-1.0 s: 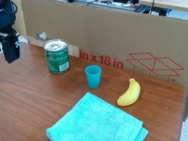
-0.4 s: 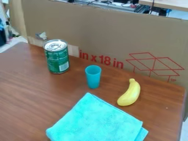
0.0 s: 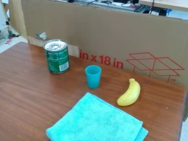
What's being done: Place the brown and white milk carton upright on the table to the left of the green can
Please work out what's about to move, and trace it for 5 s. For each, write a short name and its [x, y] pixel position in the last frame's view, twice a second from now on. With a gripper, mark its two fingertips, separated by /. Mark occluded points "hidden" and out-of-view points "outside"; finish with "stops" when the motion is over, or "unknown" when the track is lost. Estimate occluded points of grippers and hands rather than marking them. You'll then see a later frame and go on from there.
brown and white milk carton: hidden hidden hidden hidden hidden hidden hidden [4, 49] [16, 44] [19, 46] [20, 47]
black robot gripper: outside outside outside outside outside outside outside outside [13, 37]/[1, 36] [19, 40]/[5, 38] [22, 35]/[8, 34]

